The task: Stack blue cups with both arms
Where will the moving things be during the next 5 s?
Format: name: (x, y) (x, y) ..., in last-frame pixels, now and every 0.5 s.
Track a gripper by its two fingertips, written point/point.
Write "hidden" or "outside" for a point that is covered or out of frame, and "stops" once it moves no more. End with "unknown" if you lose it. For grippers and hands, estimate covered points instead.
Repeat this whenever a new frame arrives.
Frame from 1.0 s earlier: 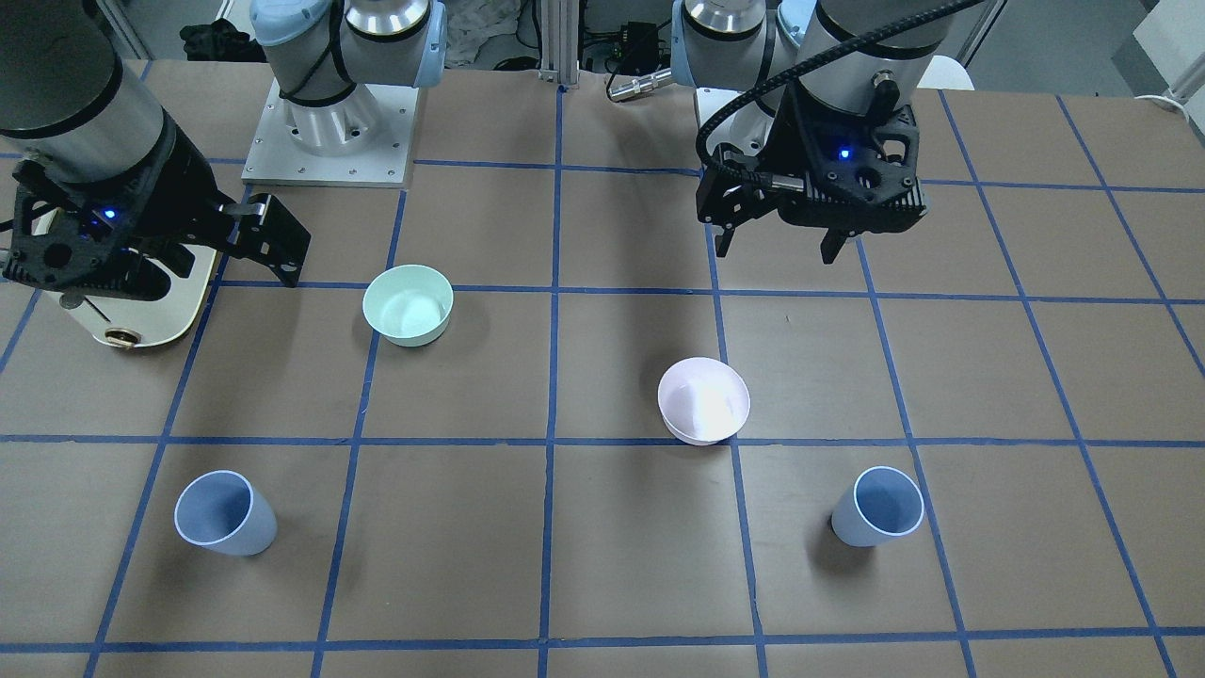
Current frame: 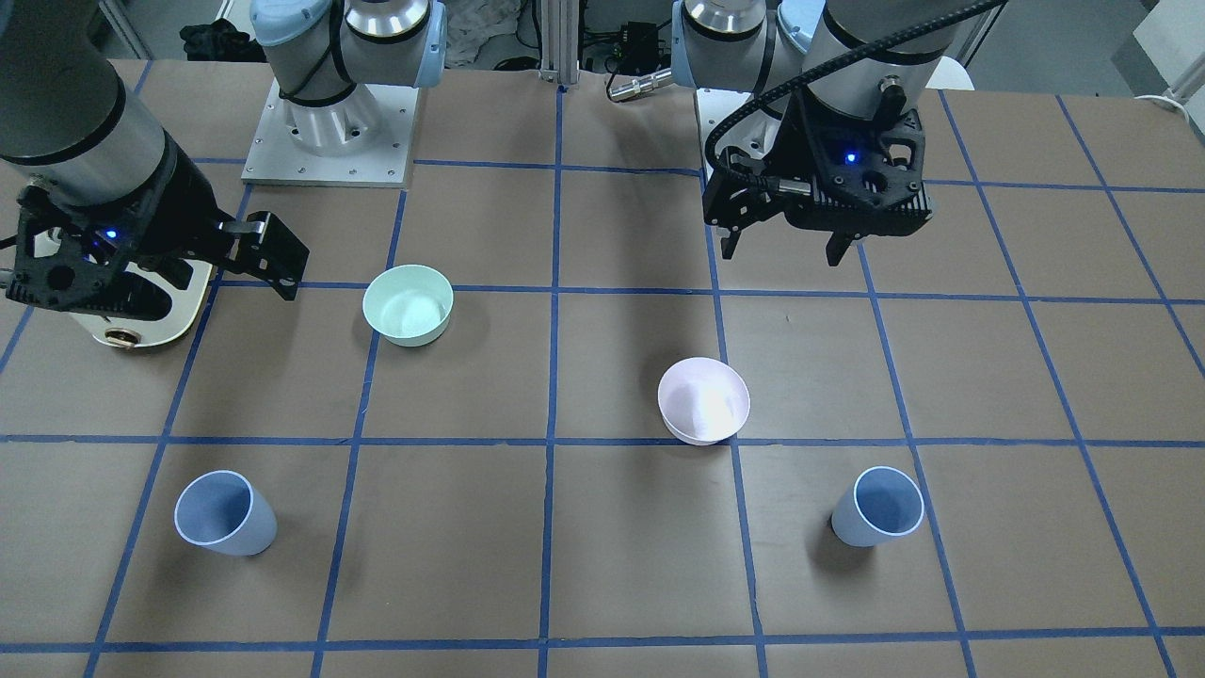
blue cup: (877, 507) (877, 507) (877, 507) (877, 507) (877, 507) hidden (589, 512) (562, 518) (542, 522) stops
blue cup: (224, 512) (224, 512) (224, 512) (224, 512) (224, 512) (225, 510) (232, 497) (181, 508) (179, 511) (300, 495) (411, 478)
robot's left gripper: (825, 260)/(730, 255) (858, 383)/(770, 386) (878, 498)/(801, 501) (855, 515)/(814, 516) (853, 518)/(849, 518) (709, 529)/(704, 528) (550, 502)/(546, 501) (528, 517)/(522, 516) (603, 459)/(528, 445) (757, 262)/(667, 246) (831, 248)/(739, 241)
robot's right gripper: (292, 293)/(194, 283) (253, 358)/(156, 346) (181, 477)/(86, 470) (189, 518)/(102, 515) (223, 500)/(143, 499) (228, 491)/(173, 490) (201, 491)/(192, 491) (136, 497)/(131, 497) (109, 507)/(104, 507) (211, 497)/(205, 497) (385, 466)/(380, 466)

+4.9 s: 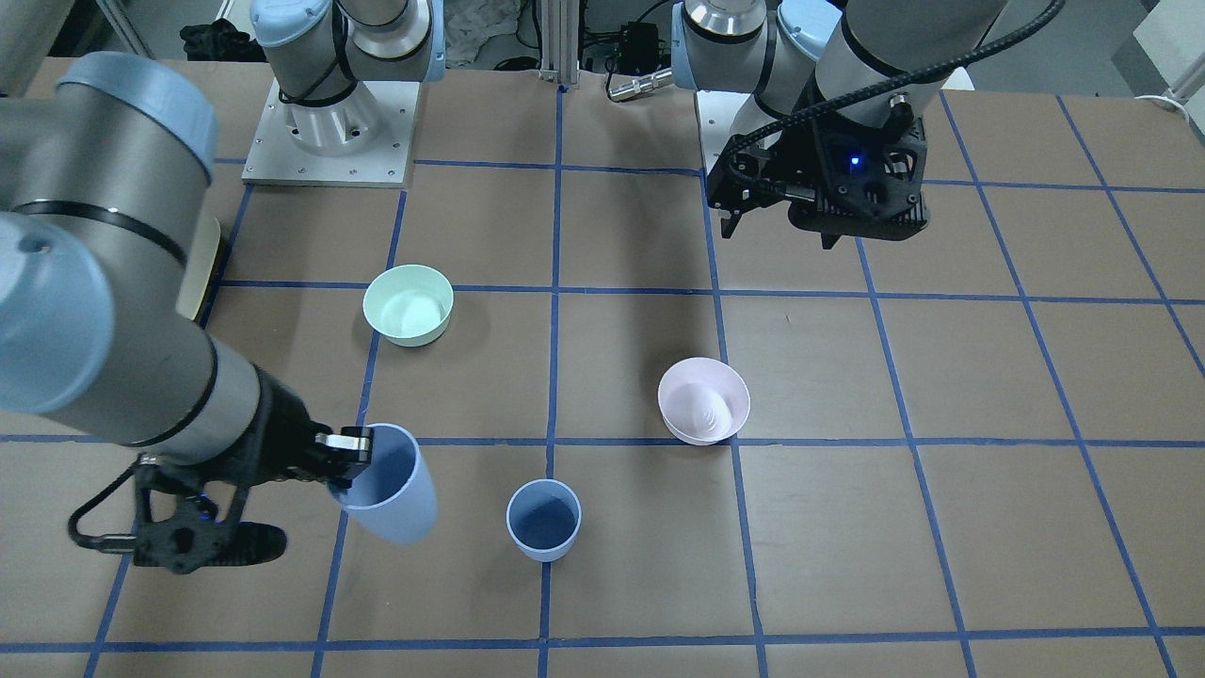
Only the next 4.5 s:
blue cup: (386, 484) (473, 464) (522, 462) (536, 475) (538, 489) (541, 503) stops
robot's left gripper: (816, 241)/(726, 231) (857, 262)/(763, 258) (860, 266)/(767, 264) stops
robot's right gripper: (341, 477)/(336, 477) (454, 450)/(450, 450) (494, 455)/(490, 455) (499, 465)/(495, 465) (504, 476)/(499, 475) (518, 477)/(473, 475) (479, 463)/(386, 457) (320, 367)/(214, 364) (264, 310)/(154, 305) (275, 283)/(170, 276)

